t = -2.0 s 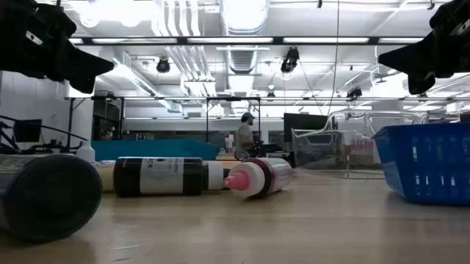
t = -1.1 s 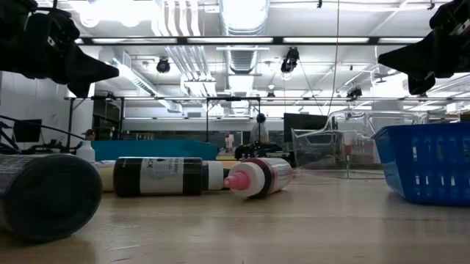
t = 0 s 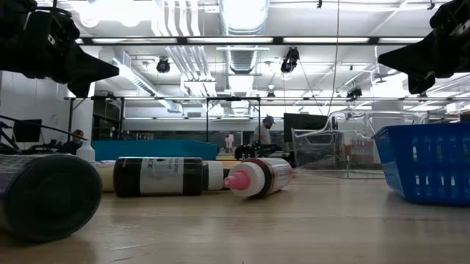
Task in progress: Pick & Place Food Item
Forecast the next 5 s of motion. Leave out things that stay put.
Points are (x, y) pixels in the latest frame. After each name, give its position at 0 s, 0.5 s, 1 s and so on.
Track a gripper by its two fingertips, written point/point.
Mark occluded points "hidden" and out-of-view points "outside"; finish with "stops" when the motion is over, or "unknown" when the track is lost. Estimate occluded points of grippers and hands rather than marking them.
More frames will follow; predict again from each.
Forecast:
pink paint bottle: (261, 177) (261, 177) (261, 177) (261, 177) (261, 177) (261, 177) (261, 177) (264, 177) (275, 176) (270, 163) (246, 100)
robot's left gripper: (120, 73)/(119, 73) (123, 87)/(119, 77) (128, 93)/(123, 82) (132, 92)/(127, 81) (136, 99)/(130, 89) (137, 95)/(131, 86) stops
robot's right gripper: (379, 60)/(379, 60) (380, 70)/(375, 78) (383, 78)/(370, 90) (339, 70)/(327, 68) (314, 79)/(289, 75) (290, 126)/(260, 115) (288, 145)/(246, 132) (283, 174)/(246, 158) (286, 192)/(253, 175) (276, 186)/(263, 180) (228, 103)/(219, 101)

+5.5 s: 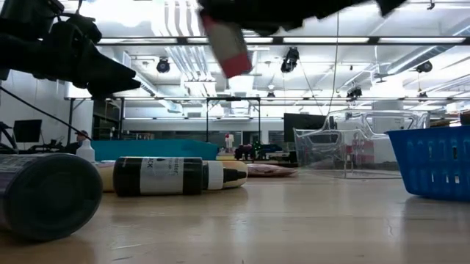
pink paint bottle: (222, 38) (306, 49) (318, 65) (308, 76) (313, 89) (318, 94) (326, 107) (327, 115) (320, 111) (314, 124) (309, 139)
robot's left gripper: (141, 85)/(136, 76) (142, 84)/(137, 74) (147, 70)/(143, 58) (151, 82)/(149, 74) (154, 83)/(152, 75) (161, 87)/(159, 79) (171, 89)/(170, 82) (172, 90)/(172, 82) (174, 82)/(174, 73) stops
robot's right gripper: (215, 18)/(214, 21) (305, 40)/(306, 41) (314, 64)/(316, 64) (296, 66)/(298, 67) (306, 85)/(309, 86) (308, 88)/(311, 88) (318, 105)/(321, 105) (318, 112)/(321, 112) (311, 106)/(314, 107) (306, 119)/(309, 120) (301, 137)/(304, 138)

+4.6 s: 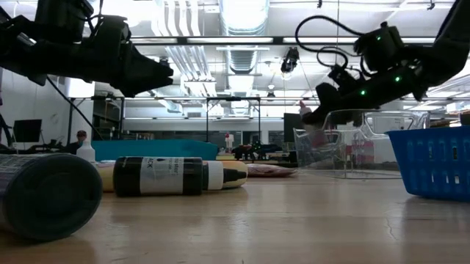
pink paint bottle: (313, 127) (308, 142) (307, 143) (304, 143) (306, 148) stops
robot's left gripper: (174, 82)/(174, 74) (173, 84)/(173, 76) (173, 84)/(173, 76) (173, 84)/(173, 76) (173, 86)/(173, 78) (173, 86)/(173, 78) (172, 89)/(172, 81) (171, 94)/(168, 85) (172, 91)/(168, 82) stops
robot's right gripper: (305, 123)/(308, 124) (301, 139)/(304, 139) (300, 139)/(306, 140) (299, 137)/(304, 139) (297, 137)/(305, 139) (295, 120)/(303, 123) (293, 87)/(295, 91) (273, 86)/(265, 91) (238, 141)/(230, 139) (207, 170)/(202, 159) (209, 172)/(205, 158)

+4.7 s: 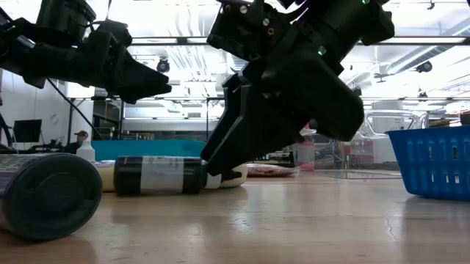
black paint bottle: (173, 175) (171, 175) (168, 175) (170, 175) (209, 136) (252, 97) (305, 71) (326, 95) (350, 121) (381, 140) (371, 144)
robot's right gripper: (208, 171)/(204, 158) (207, 169)/(203, 156) (210, 190)/(205, 177) (210, 184)/(206, 177) (234, 163)/(229, 155) (283, 86)/(278, 81) (339, 65)/(334, 62) (343, 83)/(338, 82) (370, 108)/(364, 107) (400, 122)/(392, 122) (387, 130)/(378, 130)

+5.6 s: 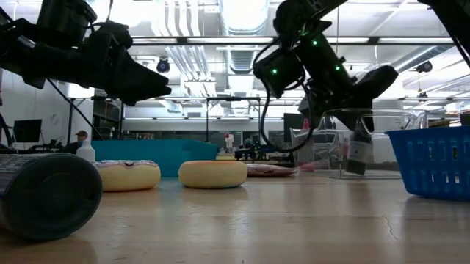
black paint bottle: (359, 150) (354, 155) (349, 160) (344, 164) stops
robot's left gripper: (172, 92)/(168, 83) (172, 92)/(168, 83) (171, 93)/(168, 84) (171, 93)/(167, 84) (171, 93)/(167, 84) (171, 94)/(169, 86) (170, 96)/(170, 90) (169, 97)/(166, 89) (149, 88)/(129, 74) (116, 97)/(86, 73) (122, 133)/(88, 117)
robot's right gripper: (369, 134)/(360, 135) (362, 133)/(346, 133) (340, 123)/(329, 120) (264, 57)/(254, 60) outside (133, 99)/(120, 93) (109, 123)/(100, 113) (118, 125)/(108, 119) (161, 36)/(156, 41) (240, 12)/(234, 18) (258, 20)/(251, 25)

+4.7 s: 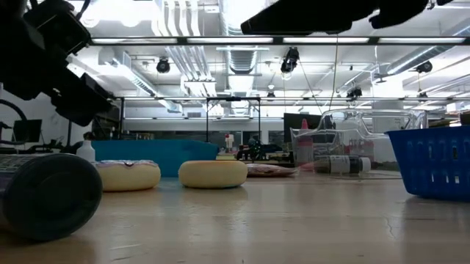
robot's left gripper: (109, 108)/(76, 84) (126, 130)/(91, 114) (108, 138)/(69, 122) (105, 143)/(69, 128) (98, 146)/(67, 133) (104, 149)/(78, 140) (102, 152)/(80, 145) (99, 138)/(90, 135) (92, 148)/(74, 145) (99, 152)/(65, 146) (97, 155)/(68, 151)
robot's right gripper: (250, 26)/(243, 29) (284, 19)/(274, 24) outside outside outside/(383, 4) outside/(378, 2) outside/(376, 3) outside/(374, 6) outside/(374, 6) outside/(374, 6) outside/(372, 8)

